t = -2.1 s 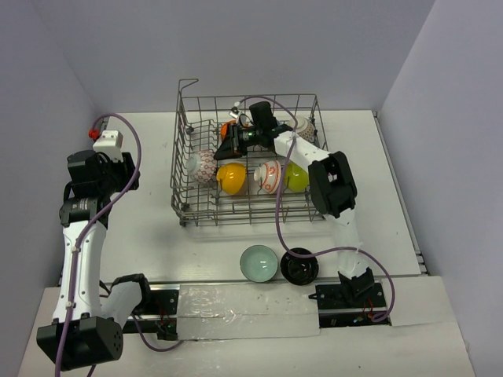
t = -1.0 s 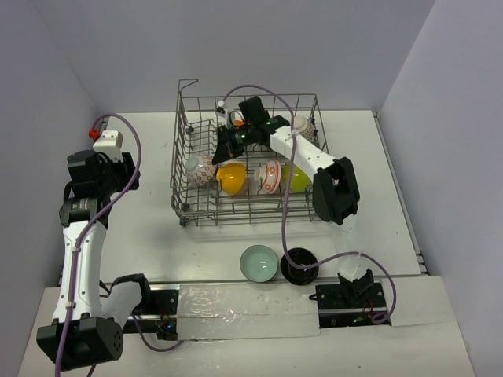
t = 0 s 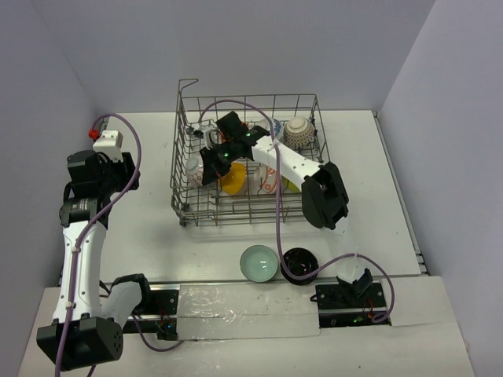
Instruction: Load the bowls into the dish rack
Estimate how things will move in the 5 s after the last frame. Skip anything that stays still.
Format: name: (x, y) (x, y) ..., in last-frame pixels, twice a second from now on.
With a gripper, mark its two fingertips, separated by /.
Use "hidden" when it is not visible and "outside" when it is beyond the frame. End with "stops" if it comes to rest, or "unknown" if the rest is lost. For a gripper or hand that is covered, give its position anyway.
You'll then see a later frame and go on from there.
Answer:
white bowl with red lattice pattern: (200, 169) (200, 169) (200, 168) (200, 164) (200, 160) (200, 154) (200, 148) (200, 145) (200, 142) stops
robot's right gripper: (202, 184)/(203, 184) (200, 184)/(200, 184) (200, 182)/(201, 181) (200, 178)/(201, 178) (200, 174)/(200, 174) (205, 164)/(205, 164) (204, 157)/(204, 157) (206, 154)/(207, 153) (206, 153)/(208, 152) (207, 151)/(209, 150) (208, 149)/(211, 148)

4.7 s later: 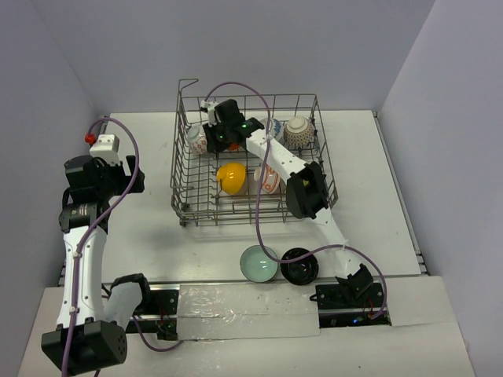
robot's right gripper: (208, 150)/(210, 148) (209, 148)/(212, 146) (209, 147)/(213, 145) (213, 152)/(219, 149) (207, 148)/(213, 143) (227, 145)/(233, 137) (255, 209)/(257, 199) (263, 254)/(260, 244) (253, 250)/(249, 239) (246, 244)/(242, 234) (249, 255)/(245, 245)

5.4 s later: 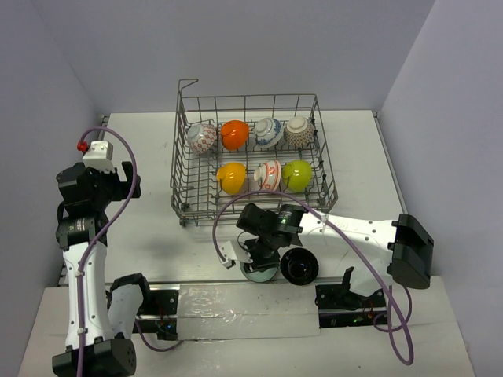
pale green bowl: (259, 263) (259, 263) (259, 263) (259, 263) (259, 263) (258, 261) (258, 259) (256, 256) (252, 252) (237, 240) (229, 226)
robot's right gripper: (262, 272)/(258, 262) (267, 279)/(263, 270) (269, 282)/(265, 274) (271, 286)/(266, 278) (270, 285)/(267, 277) (268, 281)/(266, 277) (266, 277)/(265, 274) (264, 271)/(263, 270) (259, 270)/(259, 269) (245, 251)/(245, 250) (243, 234)/(242, 233)

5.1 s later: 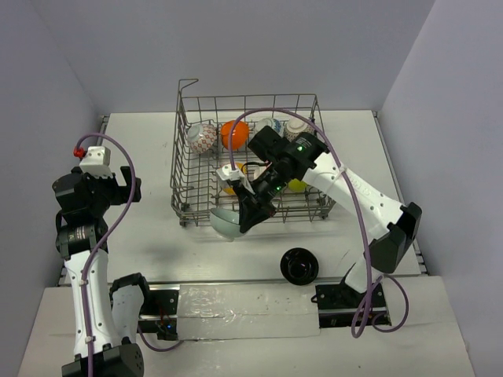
pale green bowl: (228, 224) (222, 200) (220, 157) (214, 147) (215, 148) (210, 153) (204, 158) (200, 164) (198, 170) stops
robot's right gripper: (241, 231)/(241, 230) (234, 203)/(233, 202) (225, 157)/(225, 157) (220, 142)/(220, 142) (220, 140)/(220, 140) (217, 141)/(217, 141) (208, 148)/(208, 148) (203, 156)/(203, 156) (200, 162)/(200, 163) (200, 164)/(201, 164) (206, 163)/(207, 164)

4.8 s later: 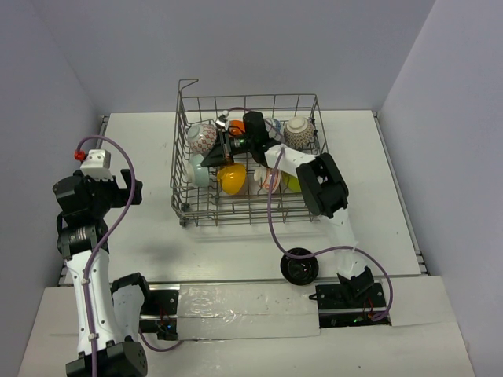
robot's right gripper: (202, 165)/(202, 165) (210, 162)/(210, 163) (213, 159)/(215, 161) (214, 151)/(216, 152) (217, 158)/(220, 157) (208, 175)/(211, 172) (205, 181)/(208, 178) (202, 187)/(205, 183) (201, 186)/(205, 181) (200, 181)/(204, 176) (202, 178)/(207, 173)

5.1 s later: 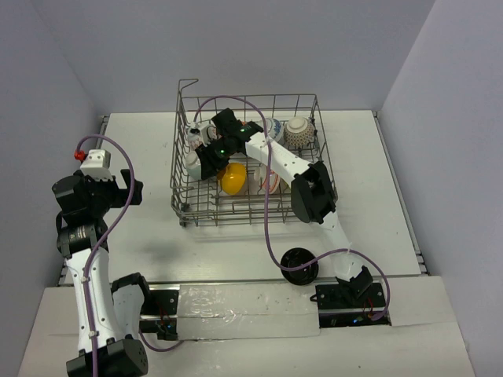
robot's left gripper: (112, 184)/(141, 183) (113, 183)/(142, 183) (112, 182)/(141, 182) (111, 183)/(140, 182) (110, 182)/(139, 182) (102, 173)/(133, 172) (102, 173)/(133, 171) (100, 174)/(131, 172) (98, 175)/(129, 172) stops
robot's right gripper: (202, 178)/(207, 173) (202, 177)/(207, 172) (201, 177)/(207, 171) (207, 180)/(212, 173) (206, 171)/(211, 164) (240, 159)/(245, 148) (279, 220)/(282, 209) (295, 259)/(294, 247) (295, 256)/(293, 243) (288, 253)/(286, 240) (289, 256)/(287, 243)

